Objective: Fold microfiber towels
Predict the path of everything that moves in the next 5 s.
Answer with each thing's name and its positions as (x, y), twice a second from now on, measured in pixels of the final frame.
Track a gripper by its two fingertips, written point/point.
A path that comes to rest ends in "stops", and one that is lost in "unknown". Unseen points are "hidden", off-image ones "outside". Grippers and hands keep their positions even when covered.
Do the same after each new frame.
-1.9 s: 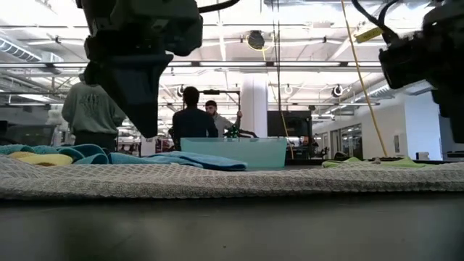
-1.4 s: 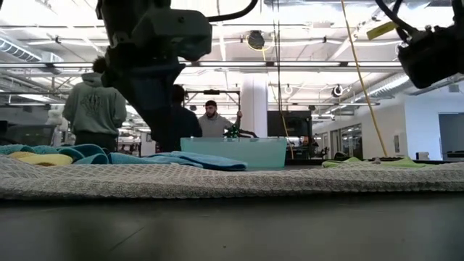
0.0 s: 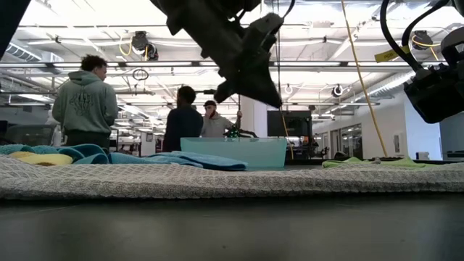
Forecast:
gray waffle-weave towel: (232, 179) (232, 179) (232, 178) (227, 180) (227, 180) (232, 179) (246, 171) (262, 163) (255, 154) (221, 147) (194, 152)
robot's left gripper: (280, 104)/(281, 104) (251, 120)/(252, 120) (226, 125)/(227, 125) (205, 127)/(205, 127) (165, 143)/(165, 143) (148, 145)/(148, 145) (149, 145)/(149, 145) (111, 117)/(111, 117) (59, 99)/(59, 99) outside outside
robot's right gripper: outside outside outside outside outside outside outside (411, 84)/(411, 84) (289, 59)/(289, 59) (180, 49)/(180, 49) (140, 29)/(140, 29)

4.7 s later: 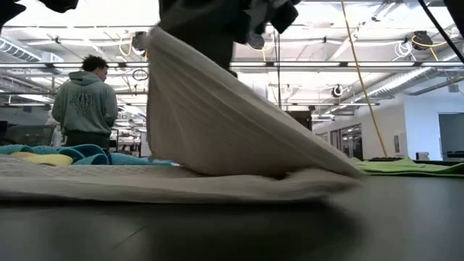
gray waffle-weave towel: (204, 145) (187, 157) (169, 170) (158, 177) (158, 178) (158, 178) (158, 178) (153, 177) (141, 173) (130, 170) (117, 172)
robot's left gripper: outside outside outside (59, 80)/(59, 80) (66, 143)/(66, 143) (49, 148)/(74, 143) (26, 155)/(71, 147) (33, 189)/(84, 176) (47, 188)/(51, 187) (27, 121)/(28, 121) outside
robot's right gripper: (153, 32)/(153, 32) (139, 29)/(139, 32) outside/(119, 36) (216, 46)/(217, 72) (270, 26)/(265, 43) (292, 30)/(285, 44) (311, 69)/(304, 81) (307, 72)/(300, 83) (307, 72)/(300, 84) (307, 72)/(300, 83) (289, 70)/(285, 76)

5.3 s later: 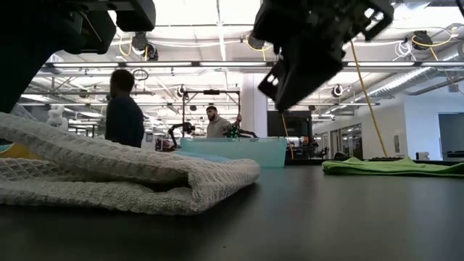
gray waffle-weave towel: (110, 173) (157, 173) (203, 174) (250, 175) (285, 173) (271, 168) (268, 169) (269, 171) stops
robot's left gripper: outside outside (9, 115)/(11, 115) (118, 175)/(119, 174) (203, 164)/(203, 164) (198, 136)/(198, 136) (185, 139)/(191, 138) (156, 140)/(178, 140) (187, 132)/(207, 127) (231, 122)/(234, 120) (234, 121)/(226, 124)
robot's right gripper: (280, 108)/(280, 108) (237, 150)/(237, 150) (282, 215)/(282, 215) (395, 206)/(395, 206) (404, 146)/(403, 146) (406, 127)/(396, 131) (405, 134)/(395, 138) (406, 134)/(396, 138) (407, 144)/(398, 147) (393, 143)/(385, 147) (375, 133)/(369, 148)

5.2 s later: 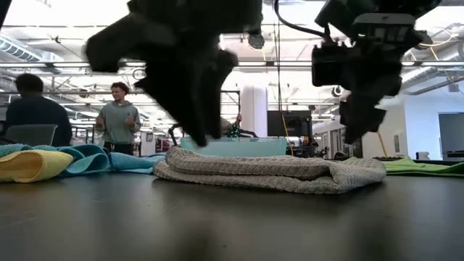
gray waffle-weave towel: (270, 172) (270, 172) (270, 172) (270, 172) (270, 172) (270, 172) (270, 172) (286, 172) (314, 172) stops
robot's left gripper: (216, 139)/(202, 145) (223, 130)/(216, 136) (286, 68)/(303, 54) (376, 121)/(377, 120) (291, 124)/(291, 124) (233, 146)/(233, 146) (219, 141)/(219, 141) (226, 154)/(226, 154) (244, 178)/(244, 179) (232, 168)/(232, 168) (239, 154)/(240, 154)
robot's right gripper: (349, 123)/(347, 141) (344, 122)/(344, 141) (399, 144)/(391, 159) (400, 150)/(389, 162) (393, 150)/(384, 162) (366, 116)/(358, 135) (345, 156)/(345, 157) (364, 185)/(364, 185) (381, 179)/(381, 179) (362, 152)/(362, 152) (387, 120)/(387, 120)

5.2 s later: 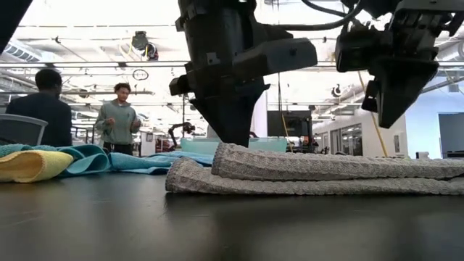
gray waffle-weave towel: (315, 173) (315, 173) (315, 173) (313, 172) (314, 169) (325, 161) (343, 153) (366, 152) (328, 150) (254, 150) (259, 152)
robot's left gripper: (240, 154)/(241, 154) (236, 155)/(236, 155) (236, 155)/(236, 155) (231, 114)/(231, 114) (212, 67)/(212, 67) (203, 82)/(203, 82) (192, 80)/(192, 80) (190, 79)/(190, 79) (191, 79)/(191, 79) (180, 79)/(180, 79) (185, 137)/(185, 137)
robot's right gripper: (383, 125)/(382, 127) (368, 160)/(369, 170) (356, 159)/(358, 172) (354, 161)/(354, 164) (352, 154)/(352, 154) (329, 119)/(329, 119) (342, 109)/(342, 109) (349, 102)/(349, 103) (303, 113)/(303, 113) (248, 102)/(248, 102) (256, 106)/(256, 106)

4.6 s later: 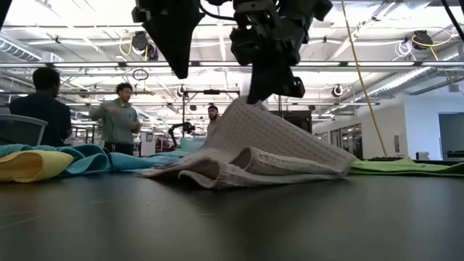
gray waffle-weave towel: (257, 152) (260, 152) (273, 156) (262, 149) (253, 150) (255, 148) (216, 148) (191, 153) (181, 162) (181, 166) (181, 166)
robot's left gripper: (182, 79)/(182, 79) (195, 144)/(195, 144) (196, 166)/(196, 166) (229, 153)/(229, 153) (216, 141)/(216, 141) (114, 108)/(114, 108) (99, 125)/(99, 125) (72, 128)/(72, 128) (68, 129)/(68, 129) (70, 129)/(70, 129) (81, 130)/(81, 130)
robot's right gripper: (253, 104)/(253, 104) (256, 106)/(256, 106) (275, 114)/(275, 114) (255, 99)/(255, 99) (255, 101)/(255, 101) (246, 94)/(246, 94) (200, 84)/(200, 84) (147, 107)/(147, 107) (130, 76)/(139, 94) (208, 58)/(207, 76) (260, 101)/(249, 103)

